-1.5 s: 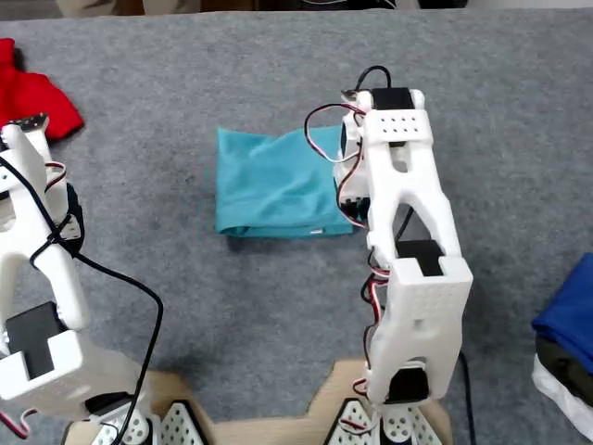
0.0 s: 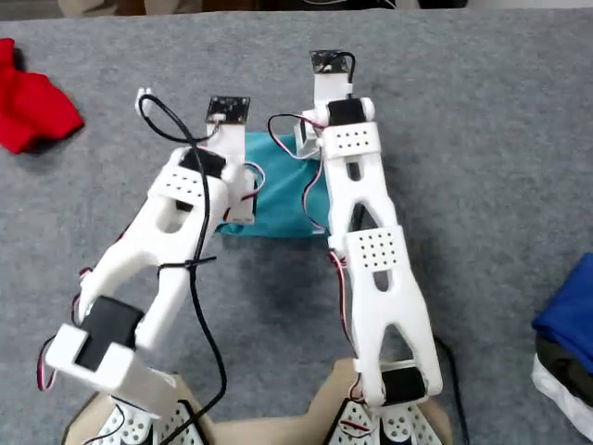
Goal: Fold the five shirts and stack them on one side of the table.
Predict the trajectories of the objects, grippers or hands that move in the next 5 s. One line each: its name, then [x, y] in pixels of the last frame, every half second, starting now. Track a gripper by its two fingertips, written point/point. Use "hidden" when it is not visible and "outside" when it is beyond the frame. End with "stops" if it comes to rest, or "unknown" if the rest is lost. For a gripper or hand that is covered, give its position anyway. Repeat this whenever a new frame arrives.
left gripper: [228, 210]/[243, 210] [225, 188]/[240, 187] [222, 167]/[238, 165] [221, 154]/[237, 152] [224, 153]/[239, 151] [220, 147]/[237, 144] [198, 121]/[216, 118] [143, 127]/[160, 122] [98, 202]/[113, 196] [101, 267]/[116, 262] [103, 284]/[118, 279]
right gripper: [315, 156]/[328, 154] [324, 148]/[337, 146] [332, 140]/[345, 138] [337, 151]/[349, 149] [335, 189]/[348, 186] [334, 199]/[348, 196] [337, 182]/[351, 179] [346, 207]/[361, 206] [347, 235]/[365, 240] [324, 217]/[347, 232] [311, 200]/[335, 223]

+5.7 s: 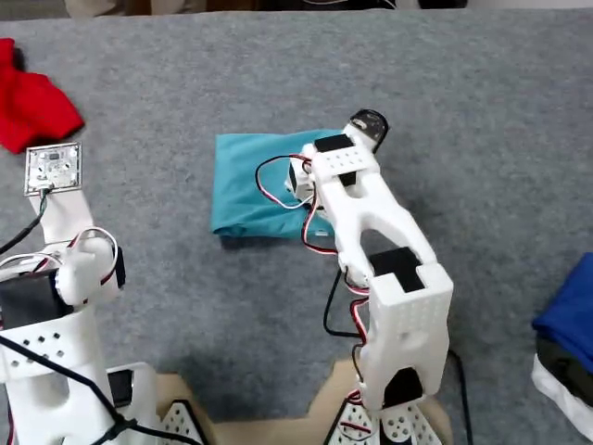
teal shirt: [283, 184] [283, 182] [344, 164] [432, 182] [511, 231] [589, 280] [591, 295] stops
left gripper: [103, 285]/[118, 280] [103, 285]/[118, 280] [103, 285]/[118, 280] [103, 285]/[118, 280] [103, 285]/[118, 280] [103, 285]/[118, 280] [102, 283]/[117, 278] outside outside outside [0, 128]/[6, 124]
right gripper: [311, 206]/[324, 216] [317, 204]/[326, 212] [378, 182]/[385, 188] [456, 198]/[463, 204] [521, 250]/[528, 256] [586, 301]/[591, 308] outside outside [434, 232]/[454, 235] [409, 238]/[429, 240] [369, 248]/[387, 247]

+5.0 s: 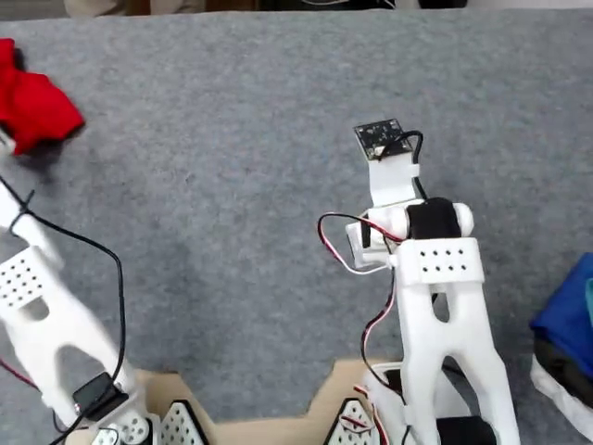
red shirt: [29, 102] [36, 105] [50, 119] [79, 155] [112, 197] [144, 238] [135, 239] [129, 238] [120, 237] [108, 237] [95, 241]
left gripper: [0, 128]/[6, 124] [25, 126]/[32, 123] [73, 108]/[80, 105] [89, 127]/[105, 124] [96, 156]/[122, 154] [104, 185]/[140, 184] [91, 156]/[127, 147] [86, 141]/[108, 133] outside outside outside
right gripper: [369, 248]/[387, 247] [369, 248]/[387, 247] [367, 251]/[386, 250] [362, 256]/[381, 253] [356, 261]/[375, 256] [350, 265]/[369, 260] [280, 245]/[299, 237] [234, 244]/[253, 234] [210, 257]/[229, 245] [189, 270]/[209, 259] [170, 274]/[193, 263]

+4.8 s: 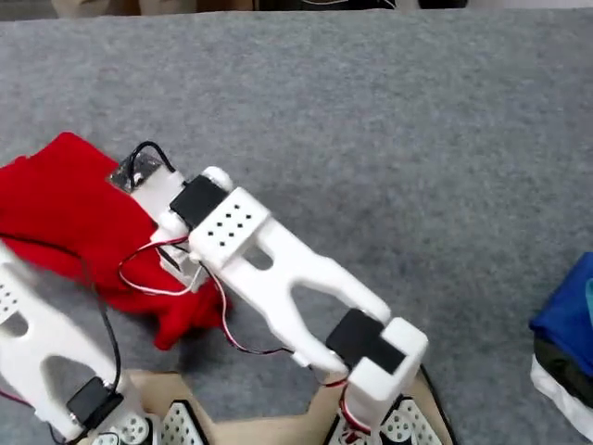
right gripper: [176, 278]/[196, 267] [157, 259]/[180, 248] [155, 238]/[179, 228] [163, 241]/[186, 231] [159, 250]/[178, 243] [165, 257]/[177, 251] [162, 253]/[172, 248] [170, 201]/[180, 197] [187, 157]/[202, 152] [191, 151]/[214, 145] [157, 191]/[180, 185]

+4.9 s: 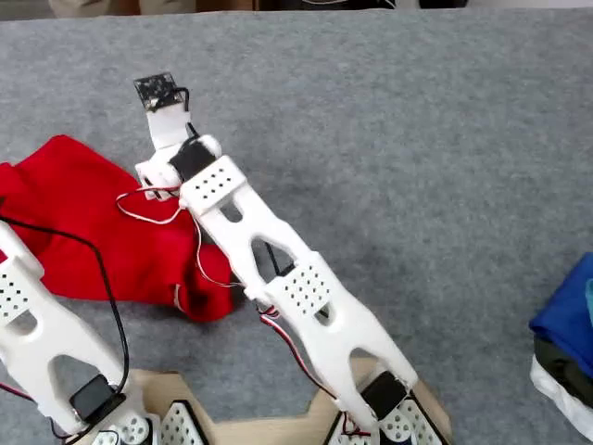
red shirt: [104, 232] [104, 232] [104, 232] [106, 230] [127, 198] [149, 166] [208, 155] [295, 235] [236, 298] [200, 321] [202, 322]
left gripper: outside outside outside outside outside [0, 83]/[7, 80] [0, 130]/[4, 135] [0, 220]/[5, 223] [49, 189]/[59, 187] [82, 169]/[93, 165] [95, 181]/[106, 178]
right gripper: [156, 189]/[180, 184] [161, 197]/[183, 191] [176, 197]/[185, 193] [167, 180]/[176, 176] [164, 116]/[174, 112] [162, 52]/[171, 48] [340, 7]/[356, 3] [495, 41]/[517, 34] [392, 41]/[414, 36] [307, 82]/[329, 77] [272, 156]/[295, 149]

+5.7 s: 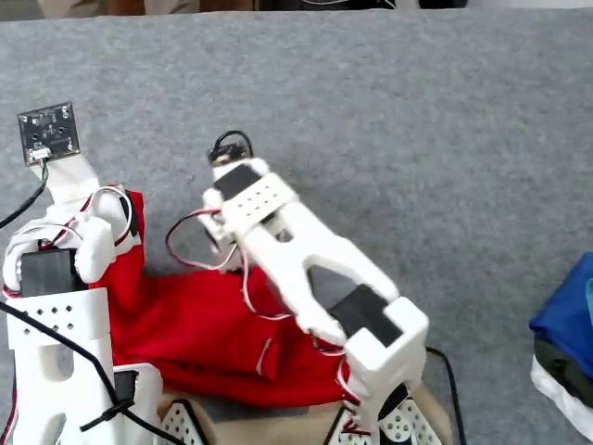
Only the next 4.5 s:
red shirt: [204, 324] [204, 324] [204, 323] [221, 299] [219, 304] [219, 309] [219, 311] [219, 311] [224, 300] [231, 288]
left gripper: [113, 198]/[124, 196] [104, 200]/[115, 197] [104, 200]/[115, 197] [104, 199]/[115, 196] [104, 199]/[115, 196] [104, 199]/[115, 196] [104, 199]/[115, 196] [104, 199]/[115, 196] [99, 200]/[111, 196] [94, 201]/[105, 197]
right gripper: [222, 260]/[246, 250] [233, 286]/[252, 278] [237, 280]/[248, 275] [289, 184]/[299, 181] [296, 248]/[307, 244] [292, 284]/[308, 278] [297, 244]/[319, 237] [301, 265]/[316, 260] [307, 229]/[319, 225] [314, 175]/[325, 172]

